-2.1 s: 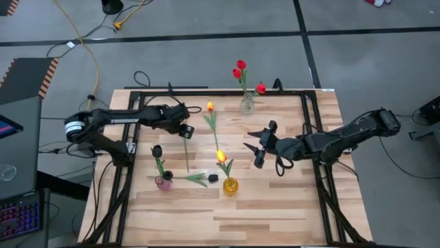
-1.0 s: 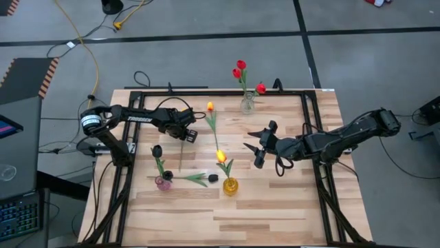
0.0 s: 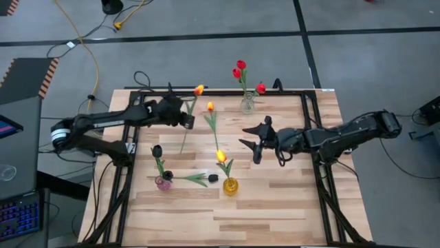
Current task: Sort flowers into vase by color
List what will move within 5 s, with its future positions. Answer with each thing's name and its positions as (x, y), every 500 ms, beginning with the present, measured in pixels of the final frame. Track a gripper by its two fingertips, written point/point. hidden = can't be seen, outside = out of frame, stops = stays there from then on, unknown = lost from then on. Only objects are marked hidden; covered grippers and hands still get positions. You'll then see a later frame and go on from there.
yellow tulip: (190, 114) (201, 93) (207, 91) (209, 96) (209, 99) (209, 100) (213, 99) (244, 109) (263, 140) (254, 161) (251, 165)
robot's left gripper: (190, 117)/(190, 117) (202, 100)/(202, 100) (208, 103)/(208, 103) (210, 107)/(210, 107) (211, 110)/(211, 110) (211, 110)/(211, 110) (210, 107)/(211, 112) (203, 104)/(205, 113) stops
robot's right gripper: (240, 139)/(243, 130) (236, 129)/(239, 120) (236, 117)/(237, 107) (219, 116)/(220, 106) (208, 117)/(209, 107) (208, 113)/(209, 110) (211, 110)/(212, 109) (238, 120)/(238, 119) (251, 152)/(251, 152) (242, 172)/(241, 171) (238, 174)/(238, 174)

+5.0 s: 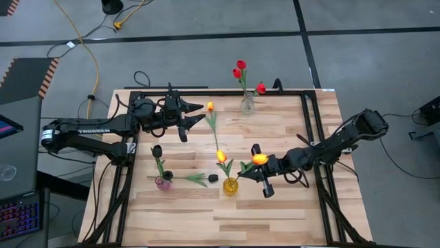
yellow tulip: (251, 165) (252, 166) (247, 171) (241, 174) (243, 178) (246, 186) (251, 182) (251, 178) stops
robot's left gripper: (203, 106)/(205, 114) (203, 107)/(205, 114) (203, 107)/(205, 115) (203, 108)/(205, 115) (203, 108)/(205, 116) (203, 108)/(205, 116) (203, 109)/(205, 116) (203, 111)/(205, 118) (203, 111)/(205, 118) (202, 102)/(206, 106) (212, 104)/(216, 107)
robot's right gripper: (238, 174)/(238, 174) (239, 174)/(239, 173) (237, 176)/(237, 176) (234, 179)/(233, 177) (234, 181)/(233, 175) (235, 185)/(233, 173) (239, 184)/(237, 172) (240, 182)/(238, 171) (242, 167)/(243, 157) (241, 155)/(243, 145) (241, 153)/(243, 144)

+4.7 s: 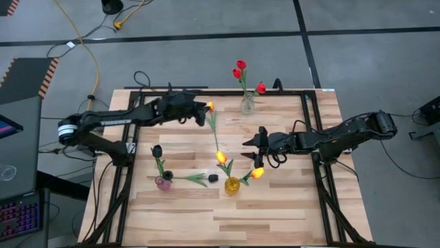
robot's left gripper: (206, 104)/(210, 107) (213, 110)/(217, 113) (214, 123)/(218, 125) (210, 123)/(215, 124) (211, 122)/(215, 123) (211, 123)/(216, 124) (212, 126)/(216, 127) (213, 130)/(218, 131) (214, 130)/(216, 130) (215, 130)/(215, 130) (215, 124)/(215, 124)

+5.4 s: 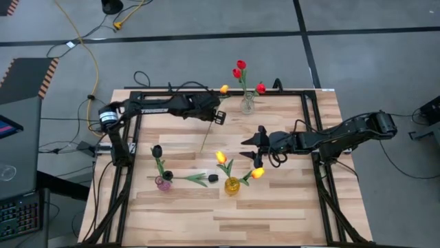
yellow tulip: (215, 110) (219, 95) (230, 101) (230, 99) (236, 108) (243, 120) (246, 119) (247, 120) (246, 123) (254, 128) (263, 134)
robot's left gripper: (214, 115)/(214, 115) (217, 105)/(217, 105) (224, 111)/(224, 111) (223, 109)/(223, 109) (228, 119)/(228, 119) (234, 129)/(234, 129) (237, 130)/(237, 130) (237, 130)/(237, 130) (235, 125)/(236, 131) (218, 117)/(220, 125) (208, 116)/(210, 123)
robot's right gripper: (239, 152)/(241, 143) (236, 145)/(239, 136) (235, 134)/(238, 125) (235, 130)/(238, 122) (235, 125)/(237, 117) (236, 128)/(236, 119) (236, 128)/(236, 121) (236, 125)/(236, 123) (235, 129)/(235, 126) (239, 129)/(239, 126) (251, 142)/(250, 139)

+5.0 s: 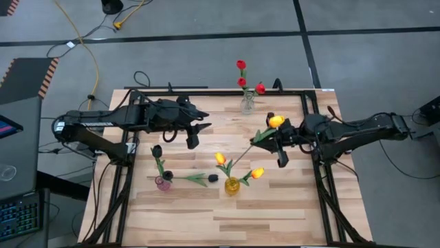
yellow tulip: (250, 177) (250, 177) (250, 177) (249, 177) (248, 176) (249, 177) (244, 173) (241, 172) (240, 170) (238, 167) (236, 164)
yellow tulip: (263, 134) (274, 137) (284, 154) (276, 170) (260, 178) (262, 177) (257, 178) (254, 179) (250, 179) (245, 178) (240, 177)
robot's right gripper: (251, 142)/(250, 139) (260, 142)/(259, 139) (276, 165)/(274, 162) (261, 184)/(260, 180) (247, 183)/(247, 179) (252, 180)/(251, 176) (249, 178)/(248, 174) (244, 182)/(244, 179) (238, 175)/(238, 171) (234, 177)/(234, 173) (233, 179)/(234, 168)

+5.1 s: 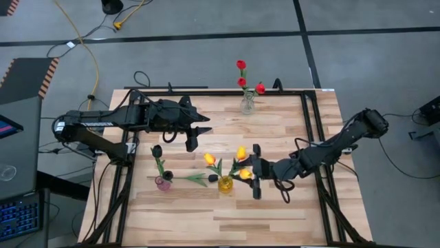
robot's left gripper: (209, 120)/(211, 128) (204, 123)/(205, 131) (191, 132)/(192, 139) (195, 136)/(195, 142) (198, 147)/(197, 153) (196, 161)/(195, 167) (190, 170)/(189, 176) (191, 173)/(189, 179) (191, 173)/(189, 179) (191, 173)/(190, 179) (191, 175)/(191, 175)
robot's right gripper: (233, 178)/(234, 166) (246, 177)/(246, 164) (256, 172)/(256, 160) (255, 167)/(255, 155) stops

